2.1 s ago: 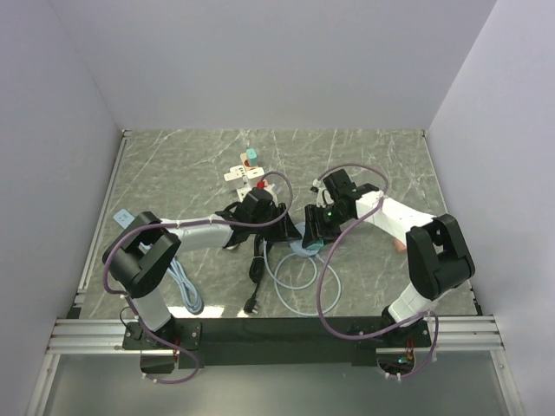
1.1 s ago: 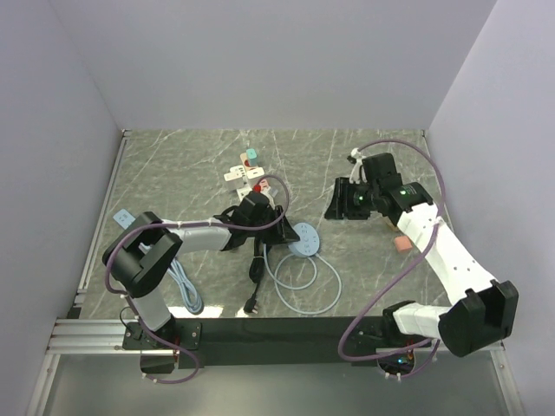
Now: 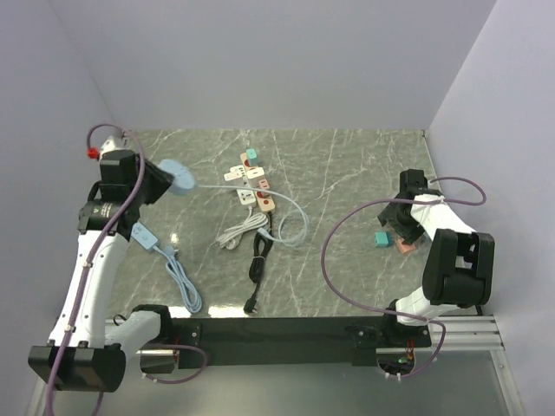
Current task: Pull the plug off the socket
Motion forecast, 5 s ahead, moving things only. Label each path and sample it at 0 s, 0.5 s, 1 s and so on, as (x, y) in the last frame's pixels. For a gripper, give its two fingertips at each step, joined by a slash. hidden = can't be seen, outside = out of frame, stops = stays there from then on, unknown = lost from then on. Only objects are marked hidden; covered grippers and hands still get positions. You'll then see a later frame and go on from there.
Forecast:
round blue socket: (176, 177) (132, 212) (146, 220) (147, 223) (147, 223) hidden hidden (147, 210) stops
robot's left gripper: (165, 182)/(172, 175) (120, 212)/(125, 203) (129, 228)/(141, 208) (140, 217)/(157, 193) (236, 188)/(262, 181) (248, 201)/(266, 199) (196, 179)/(197, 178) (150, 210)/(150, 209) (140, 215)/(160, 193) (139, 214)/(159, 191) (146, 220)/(165, 196)
robot's right gripper: (385, 226)/(404, 242) (380, 218)/(400, 237) (352, 196)/(375, 210) (331, 201)/(355, 210) (331, 200)/(355, 209) (333, 207)/(357, 216) (333, 208)/(357, 217) (312, 197)/(337, 202) (273, 191)/(296, 186) (258, 192)/(279, 186) (262, 192)/(269, 190)

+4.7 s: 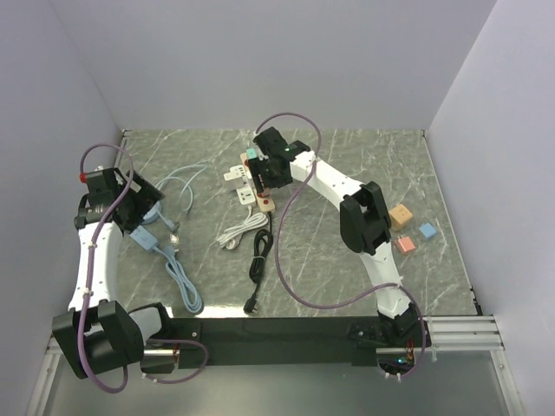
beige power strip with red sockets: (258, 182) (258, 182) (280, 204) (291, 221) (292, 229) (291, 234) (288, 236) (296, 237) (301, 234) (304, 232) (292, 233)
dusty pink plug: (264, 186) hidden hidden (304, 236) (304, 241) (304, 245) (303, 248) (312, 248) (317, 244) (320, 242) (330, 229)
white cube adapter: (255, 175) (256, 175) (279, 196) (293, 215) (295, 224) (296, 229) (295, 230) (303, 230) (309, 226) (313, 223) (302, 226)
light teal plug: (251, 156) (253, 155) (276, 176) (292, 191) (295, 198) (296, 204) (297, 206) (303, 208) (306, 204) (307, 200) (295, 202)
robot's left gripper: (143, 218)/(162, 195) (150, 218)/(169, 196) (190, 209)/(210, 193) (241, 221)/(263, 211) (261, 223)/(285, 214) (273, 226)/(296, 219) (284, 227)/(299, 222) (289, 228)/(297, 225) (295, 223)/(304, 220) (297, 219)/(305, 215) (298, 214)/(306, 210)
robot's right gripper: (258, 193)/(276, 187) (263, 192)/(270, 190) (285, 215)/(292, 214) (299, 236)/(306, 236) (298, 243)/(304, 244) (298, 245)/(304, 247) (295, 247)/(300, 250) (300, 248)/(306, 250) (312, 244)/(317, 246) (316, 239)/(321, 241) (320, 232)/(325, 234)

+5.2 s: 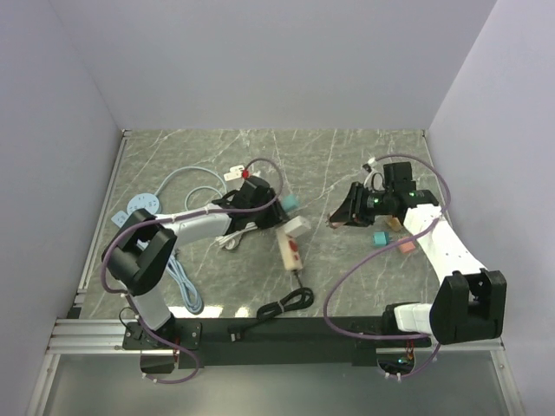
beige power strip with red sockets: (285, 234) (273, 246) (275, 246) (275, 246) (277, 247) (280, 248) (281, 248) (282, 248) (287, 242) (274, 251) (273, 250)
dusty pink plug: (335, 223) (347, 225) (372, 214) (379, 215) (380, 218) hidden hidden hidden hidden (380, 218) (380, 217)
white cube adapter: (297, 227) (287, 242) (288, 242) (289, 242) (291, 244) (294, 244) (295, 244) (296, 244) (308, 234) hidden hidden
light teal plug: (290, 203) (283, 217) (286, 215) (286, 215) (289, 216) (293, 217) (293, 217) (294, 216) (296, 213) (286, 225) (286, 224)
robot's left gripper: (281, 222)/(290, 218) (270, 233)/(279, 231) (273, 232)/(281, 230) (273, 232)/(282, 230) (276, 234)/(285, 231) (281, 234)/(290, 232) (283, 234)/(291, 231) (282, 233)/(289, 231) (281, 235)/(288, 232) (274, 243)/(282, 240) (273, 241)/(281, 238)
robot's right gripper: (330, 220)/(335, 223) (342, 221)/(349, 224) (371, 209)/(377, 214) (368, 201)/(386, 219) (321, 211)/(341, 220) (288, 238)/(306, 240) (280, 247)/(297, 249) (281, 246)/(293, 248) (304, 224)/(315, 228) (323, 212)/(338, 218) (367, 177)/(381, 186)

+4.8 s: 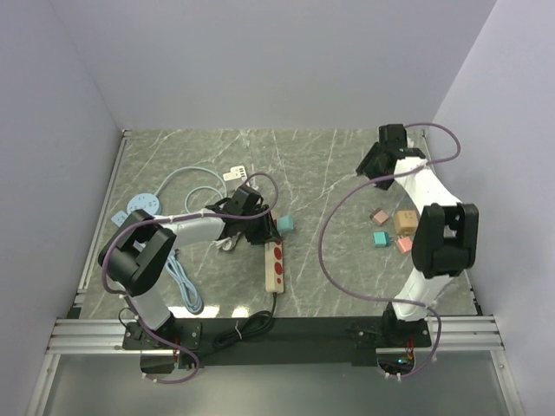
beige power strip with red sockets: (273, 250) (273, 249) (273, 249) (276, 249) (278, 252) (279, 255) (283, 256) (289, 248) (290, 249) (290, 250) (289, 238)
light teal plug: (285, 224) (286, 223) (287, 221) (290, 222) (292, 226) (293, 229) (298, 227) (304, 220) (306, 221) (307, 222) (316, 219)
robot's left gripper: (273, 242)/(281, 239) (273, 241)/(281, 238) (274, 238)/(282, 236) (277, 239)/(285, 237) (280, 242)/(288, 240) (279, 245)/(287, 243) (285, 239)/(293, 238) (287, 239)/(295, 237) (291, 238)/(299, 236) (295, 235)/(302, 233) (293, 229)/(300, 228)
robot's right gripper: (359, 176)/(374, 185) (372, 188)/(387, 198) (357, 174)/(379, 189) (294, 207)/(311, 214) (287, 223)/(296, 226) (287, 227)/(294, 229) (295, 223)/(301, 226) (298, 220)/(304, 222) (301, 222)/(307, 224) (309, 216)/(314, 219) (315, 215)/(319, 218)

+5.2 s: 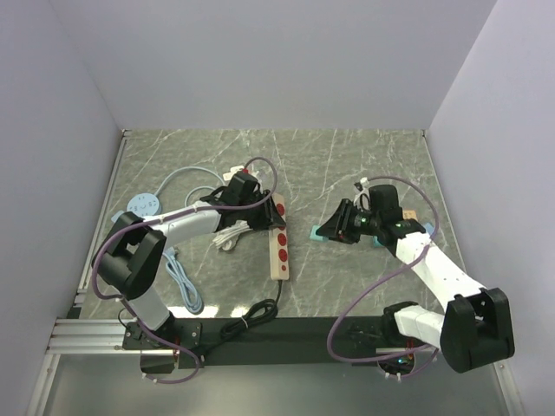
beige power strip with red sockets: (278, 237) (277, 229) (198, 214) (166, 226) stops
light teal plug: (319, 233) (384, 188) (394, 199) (392, 202) (392, 206) stops
white power strip: (242, 185) hidden (242, 185) (242, 185) (242, 185) (242, 185) (242, 185) (242, 185) (246, 190) (267, 212) (282, 229)
small white plug: (232, 180) hidden (232, 180) (232, 180) (232, 180) (232, 180) (232, 180) (232, 180) (236, 185) (256, 205) (271, 221)
robot's left gripper: (278, 227)/(285, 224) (275, 217)/(283, 214) (188, 200)/(196, 194) (148, 222)/(156, 215) (142, 217)/(157, 204) (164, 206)/(182, 191) (178, 215)/(196, 200) (179, 225)/(197, 211) (180, 228)/(198, 213) (188, 230)/(204, 215) (215, 228)/(232, 215)
robot's right gripper: (318, 231)/(323, 234) (383, 185)/(389, 191) (392, 197)/(397, 203) (389, 196)/(397, 206) (392, 179)/(406, 197) (302, 177)/(322, 182) (243, 197)/(264, 194) (232, 199)/(254, 196) (237, 198)/(251, 196) (267, 229)/(280, 224) (277, 244)/(300, 236)

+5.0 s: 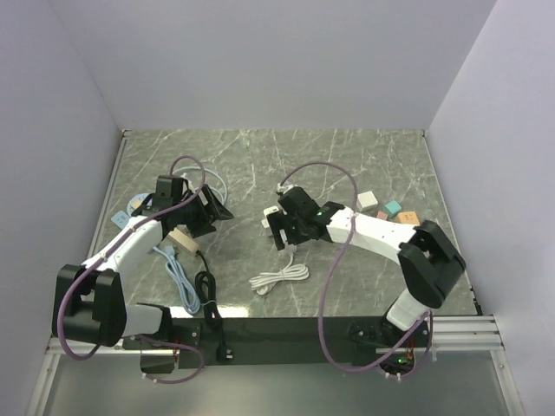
white power strip: (282, 229) (280, 230) (278, 231) (278, 231) (278, 239) (267, 234) (262, 237) (265, 235) (268, 234) (254, 245) (238, 228)
small white plug: (271, 221) hidden hidden hidden hidden hidden hidden hidden (271, 222) (280, 217) (363, 198)
robot's left gripper: (215, 228)/(232, 215) (212, 224)/(229, 210) (211, 224)/(228, 210) (211, 225)/(228, 211) (215, 231)/(231, 217) (233, 231)/(251, 217) (243, 229)/(262, 217) (252, 221)/(259, 216) (262, 216)/(269, 212) (251, 232)/(259, 228) (227, 210)/(235, 205)
robot's right gripper: (277, 244)/(300, 236) (262, 221)/(289, 214) (257, 237)/(283, 228) (257, 234)/(281, 225) (263, 237)/(280, 231) (257, 231)/(271, 227) (253, 232)/(265, 229) (251, 230)/(264, 229) (268, 222)/(280, 222) (276, 216)/(290, 217) (366, 196)/(381, 206)

